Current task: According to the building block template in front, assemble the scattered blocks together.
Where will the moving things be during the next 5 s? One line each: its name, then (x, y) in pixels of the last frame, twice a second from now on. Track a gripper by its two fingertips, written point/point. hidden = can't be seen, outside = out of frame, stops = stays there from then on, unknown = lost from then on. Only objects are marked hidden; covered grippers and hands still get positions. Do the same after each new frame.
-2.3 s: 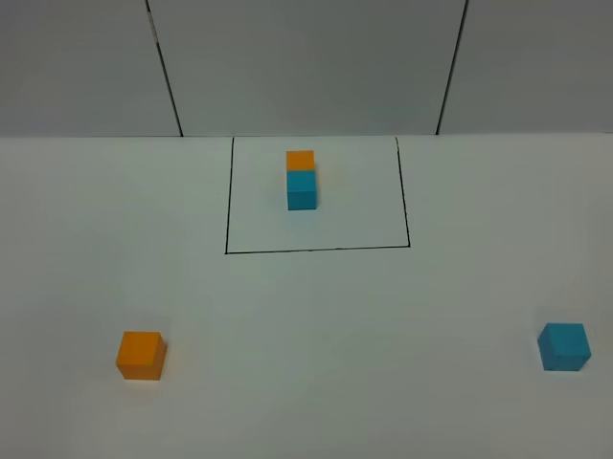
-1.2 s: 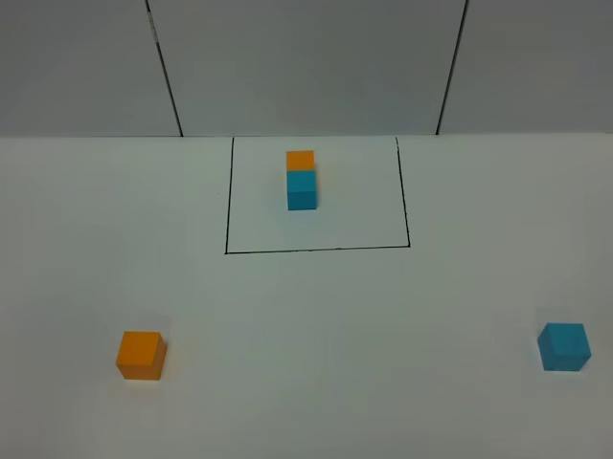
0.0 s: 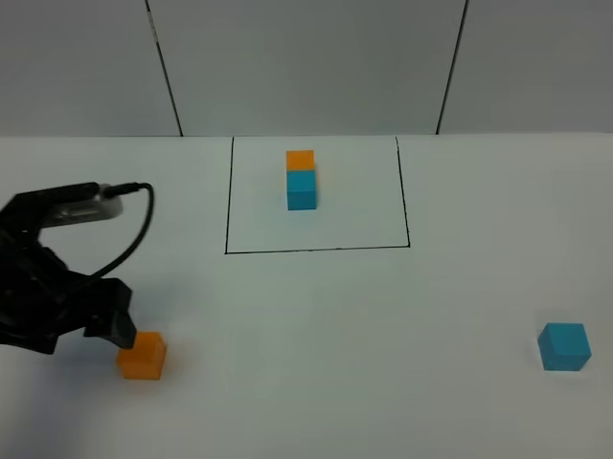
orange cube: (141, 356) (141, 356) (141, 356) (156, 337) (172, 318) (187, 299) (240, 297) (294, 295) (305, 297) stops
left gripper: (126, 345)/(47, 351) (146, 350)/(68, 351) (165, 354)/(89, 351) (174, 341)/(121, 330) (183, 328)/(152, 308) (192, 315)/(184, 287) (239, 319)/(238, 285) (288, 324)/(293, 285) (298, 330)/(304, 282) (299, 316)/(304, 273) (261, 261)/(263, 227)

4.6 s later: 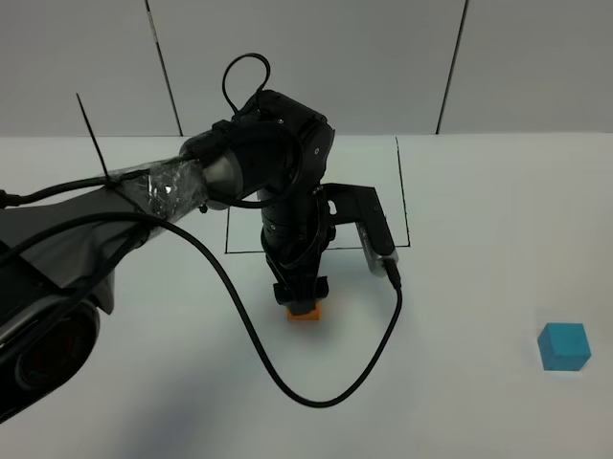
left gripper: (301, 309)/(305, 270) (235, 244)/(231, 213) (153, 202)/(127, 178) outside outside outside outside outside outside outside outside

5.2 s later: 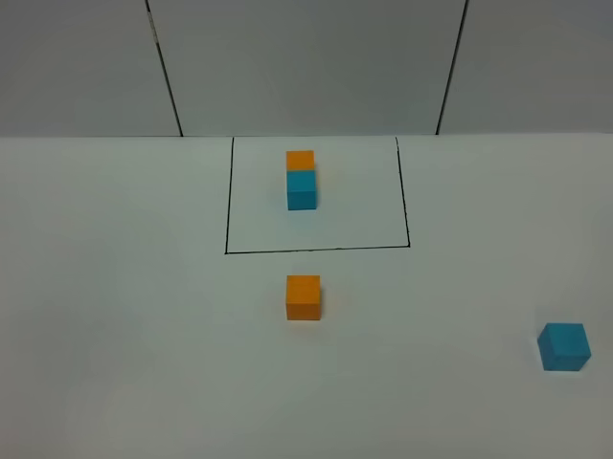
blue cube: (564, 346) (564, 346) (564, 346) (564, 346) (564, 346) (559, 344) (466, 288) (374, 285) (355, 298) (344, 299) (339, 297)
right gripper: outside outside outside (515, 354)/(544, 357) (510, 360)/(598, 359) (537, 359)/(582, 357) (459, 318)/(475, 282) (386, 311)/(378, 274) (366, 320)/(359, 285) (356, 321)/(351, 285) (351, 320)/(347, 284)

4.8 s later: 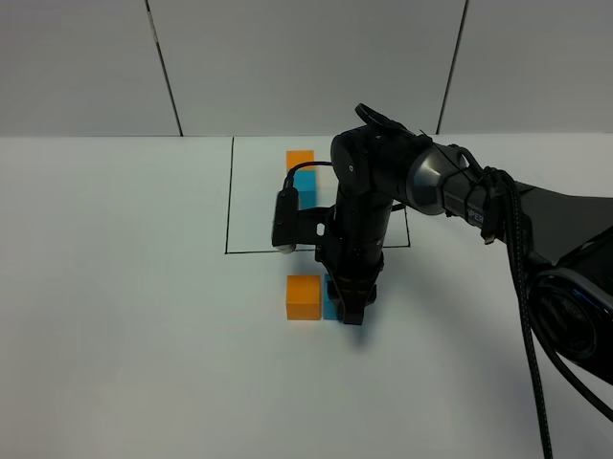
right gripper: (351, 320)/(347, 284) (351, 320)/(347, 284) (351, 317)/(348, 282) (346, 278)/(363, 257) (402, 196)/(430, 183) (454, 245)/(479, 259) (415, 266)/(436, 265) (376, 287)/(392, 271) (341, 312)/(350, 279) (313, 326)/(321, 283) (304, 311)/(324, 278)

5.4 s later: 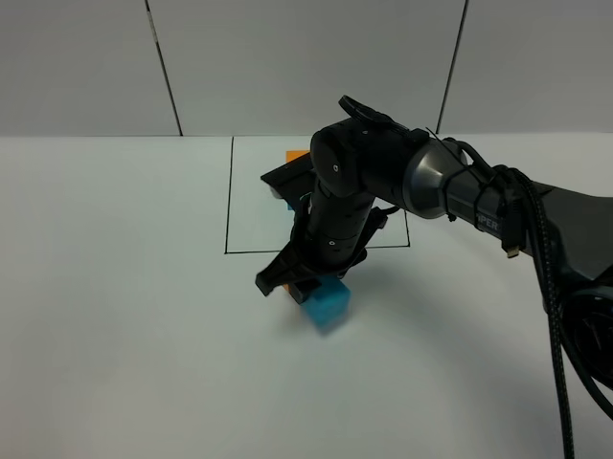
orange cube: (303, 280) (325, 278) (335, 276) (332, 280) (329, 282) (330, 283) stops
blue cube: (326, 301) (326, 307) (336, 305) (333, 308) (330, 310) (337, 310) (349, 310) stops
right gripper: (298, 299)/(326, 274) (303, 296)/(346, 291) (316, 293)/(355, 293) (312, 297)/(352, 297) (298, 300)/(356, 299) (308, 288)/(394, 281) (406, 249)/(490, 241) (512, 227)/(586, 226) (595, 260)/(611, 263) outside outside

